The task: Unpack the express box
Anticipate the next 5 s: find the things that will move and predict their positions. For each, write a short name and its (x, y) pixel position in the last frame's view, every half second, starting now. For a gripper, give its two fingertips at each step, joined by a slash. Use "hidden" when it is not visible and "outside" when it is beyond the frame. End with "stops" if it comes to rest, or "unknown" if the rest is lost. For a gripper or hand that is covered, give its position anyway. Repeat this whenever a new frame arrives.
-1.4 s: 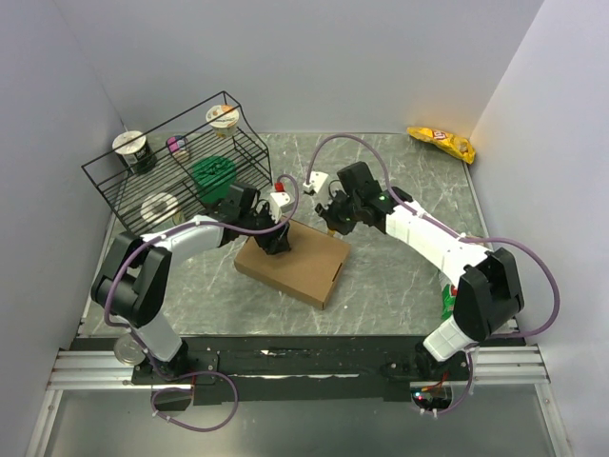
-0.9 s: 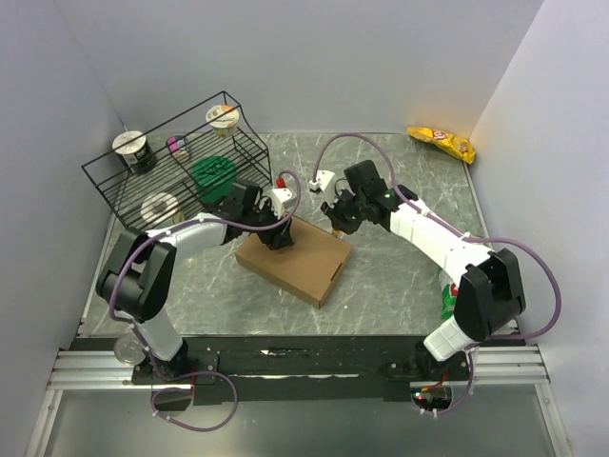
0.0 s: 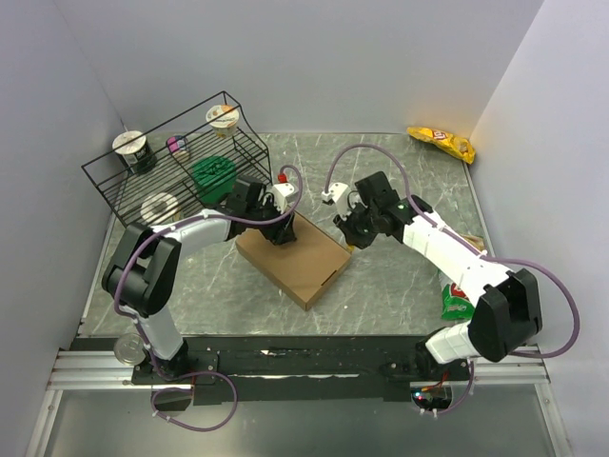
yellow utility knife: (354, 241) (358, 233) (363, 224) (361, 213) (363, 212) (367, 213) (370, 216) (370, 217) (371, 217) (371, 212) (370, 209)
robot's left gripper: (286, 229)/(294, 239) (286, 229)/(295, 239) (278, 224)/(290, 238) (233, 243)/(245, 267) (241, 184)/(263, 199) (263, 197)/(282, 204) (274, 205)/(279, 206) (279, 206)/(279, 206) (267, 204)/(274, 215) (239, 220)/(258, 231) (245, 251)/(265, 243)
robot's right gripper: (350, 243)/(352, 240) (367, 252)/(370, 249) (375, 238)/(378, 236) (356, 210)/(359, 208) (358, 208)/(361, 206) (368, 205)/(371, 204) (369, 211)/(372, 210) (371, 212)/(374, 210) (371, 212)/(374, 210) (371, 207)/(374, 205) (370, 202)/(373, 201)

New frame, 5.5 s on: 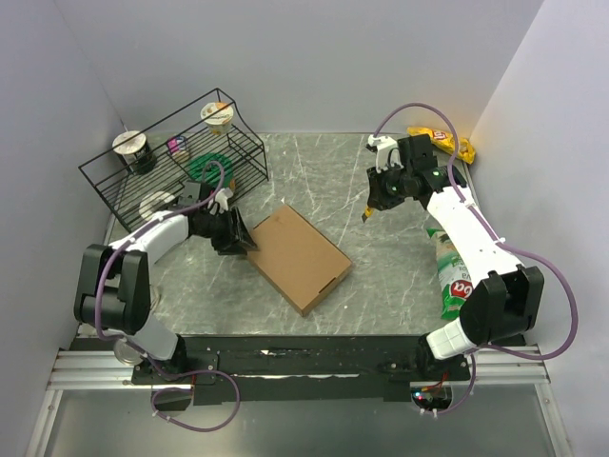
brown cardboard box: (296, 260) (300, 265) (303, 268) (302, 268) (295, 271) (288, 271) (279, 270) (238, 277) (239, 279) (247, 279) (259, 280)
yellow utility knife: (370, 208) (370, 209) (370, 210) (371, 214) (374, 217) (374, 216) (365, 217) (315, 237) (298, 234) (292, 234) (286, 233)
robot's left gripper: (246, 253)/(256, 247) (234, 275)/(250, 266) (235, 270)/(255, 259) (257, 256)/(269, 249) (254, 260)/(255, 259) (246, 263)/(247, 262) (242, 265)/(243, 264) (231, 270)/(234, 268) (232, 268)/(238, 263) (234, 271)/(239, 265) (253, 282)/(257, 277)
robot's right gripper: (370, 203)/(373, 202) (370, 203)/(373, 202) (369, 204)/(373, 202) (369, 208)/(372, 207) (372, 212)/(376, 210) (373, 210)/(376, 209) (371, 211)/(374, 209) (314, 235)/(316, 232) (293, 227)/(295, 224) (290, 235)/(292, 233) (283, 228)/(285, 226)

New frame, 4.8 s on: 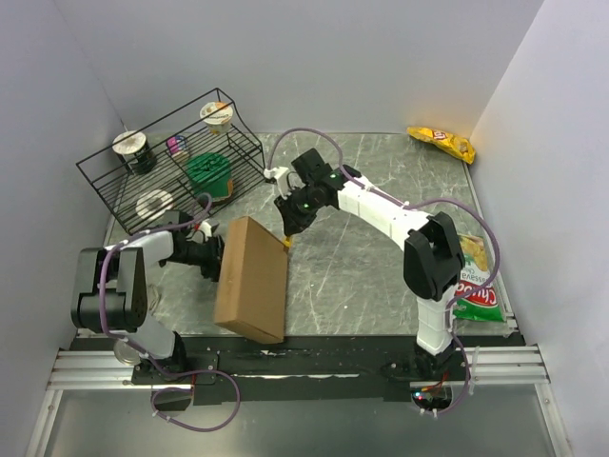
brown cardboard box: (252, 280) (275, 279) (278, 279) (278, 279) (278, 279) (278, 279) (277, 279) (276, 275) (287, 255) (300, 231) (302, 234)
yellow utility knife: (288, 236) (282, 226) (309, 220) (339, 213) (367, 208) (372, 210) (375, 213) (374, 210) (379, 184) (380, 162) (369, 186)
robot's left gripper: (243, 277)/(246, 271) (255, 282)/(261, 276) (227, 250)/(246, 249) (210, 200)/(212, 237) (252, 208)/(230, 237) (289, 232)/(261, 256) (291, 246)/(262, 268) (286, 254)/(262, 272) (291, 232)/(285, 255) (291, 207)/(302, 226) (293, 214)/(303, 233)
robot's right gripper: (286, 234)/(288, 231) (279, 221)/(281, 219) (296, 209)/(298, 207) (356, 190)/(359, 187) (367, 202)/(370, 200) (370, 204)/(373, 202) (377, 208)/(380, 206) (375, 209)/(378, 207) (383, 180)/(387, 178) (380, 151)/(384, 150) (370, 174)/(374, 173)

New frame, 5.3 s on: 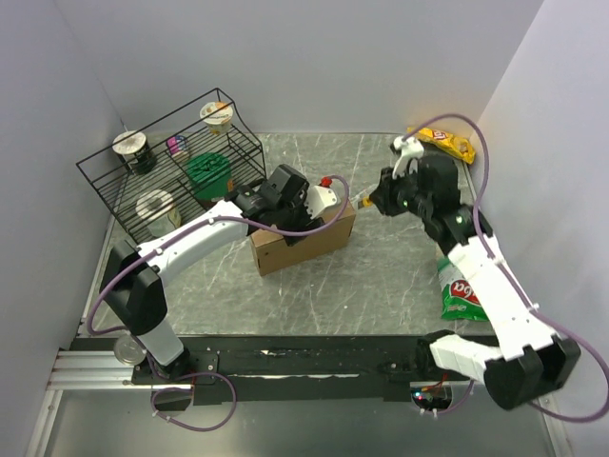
yellow utility knife: (369, 201) (364, 196) (360, 192) (360, 194) (361, 197) (363, 201) (373, 195) (380, 216) (377, 232) (368, 231) (353, 208)
robot's left gripper: (295, 217)/(305, 237) (295, 217)/(305, 238) (295, 218)/(305, 238) (296, 218)/(305, 238) (297, 218)/(307, 237) (297, 218)/(307, 237) (300, 225)/(311, 249) (308, 202)/(318, 230) (221, 180)/(247, 198) (218, 222)/(241, 241) (262, 231)/(273, 258)
robot's right gripper: (371, 195)/(375, 194) (362, 186)/(366, 184) (357, 188)/(361, 187) (355, 191)/(359, 189) (357, 193)/(361, 192) (361, 202)/(365, 200) (374, 186)/(378, 184) (383, 214)/(387, 212) (376, 228)/(380, 226) (365, 228)/(369, 227) (351, 206)/(354, 204)

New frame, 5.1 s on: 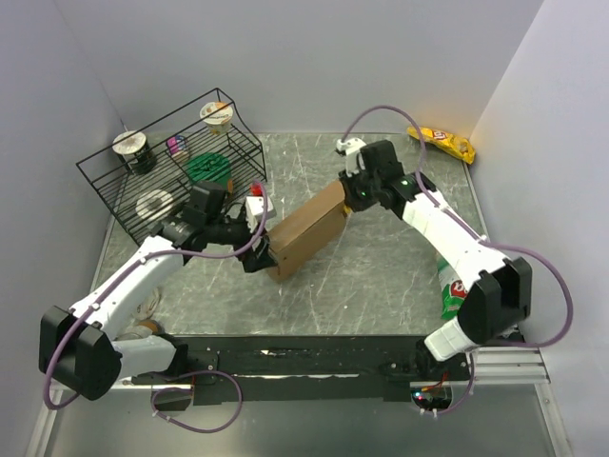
brown cardboard box: (304, 230) (300, 229) (302, 228) (302, 228) (313, 223) (324, 220) (324, 220) (323, 220) (318, 227) (315, 235) (323, 233)
yellow utility knife: (350, 204) (314, 193) (319, 194) (350, 213) (365, 206) (352, 195) (379, 202) (387, 255) (367, 217) (365, 196) (382, 225)
robot's left gripper: (268, 234)/(278, 262) (287, 242)/(292, 270) (266, 211)/(268, 248) (275, 258)/(272, 290) (324, 273)/(315, 304) (354, 266)/(345, 297) (277, 172)/(293, 203) (282, 161)/(303, 173) (273, 195)/(292, 202) (274, 201)/(293, 205) (287, 196)/(303, 195)
robot's right gripper: (346, 202)/(349, 200) (311, 190)/(314, 187) (316, 190)/(319, 188) (350, 210)/(353, 208) (362, 205)/(365, 203) (350, 183)/(353, 181) (387, 200)/(391, 198) (384, 250)/(388, 248) (366, 212)/(369, 210) (365, 191)/(368, 190) (385, 218)/(389, 217)

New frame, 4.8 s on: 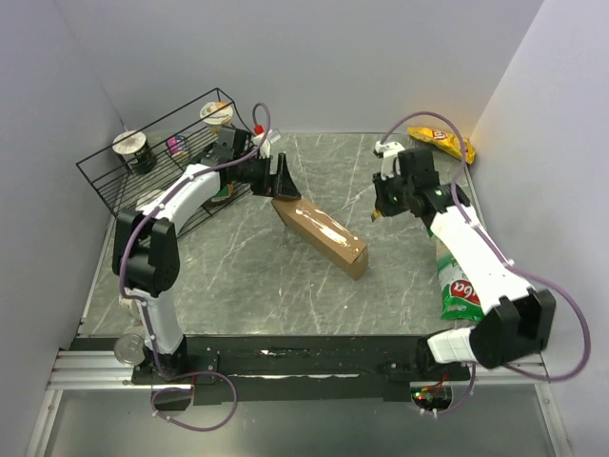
brown cardboard box: (320, 234) (329, 231) (328, 229) (320, 209) (315, 197) (317, 199) (311, 189) (312, 191) stops
yellow utility knife: (379, 211) (387, 247) (378, 248) (371, 206) (367, 179) (368, 181) (364, 187) (365, 189) (369, 189) (369, 192) (365, 203)
robot's left gripper: (283, 196)/(300, 196) (295, 191)/(311, 190) (294, 189)/(311, 187) (267, 197)/(285, 193) (266, 194)/(282, 188) (268, 195)/(282, 185) (259, 177)/(274, 172) (260, 177)/(277, 172) (267, 204)/(277, 188) (270, 195)/(278, 178) (273, 181)/(280, 162)
robot's right gripper: (378, 206)/(381, 204) (386, 242)/(389, 241) (375, 242)/(379, 241) (368, 192)/(371, 190) (363, 178)/(366, 177) (365, 178)/(369, 177) (360, 185)/(364, 183) (359, 183)/(362, 181) (366, 184)/(370, 182) (368, 186)/(371, 185) (367, 201)/(371, 201)

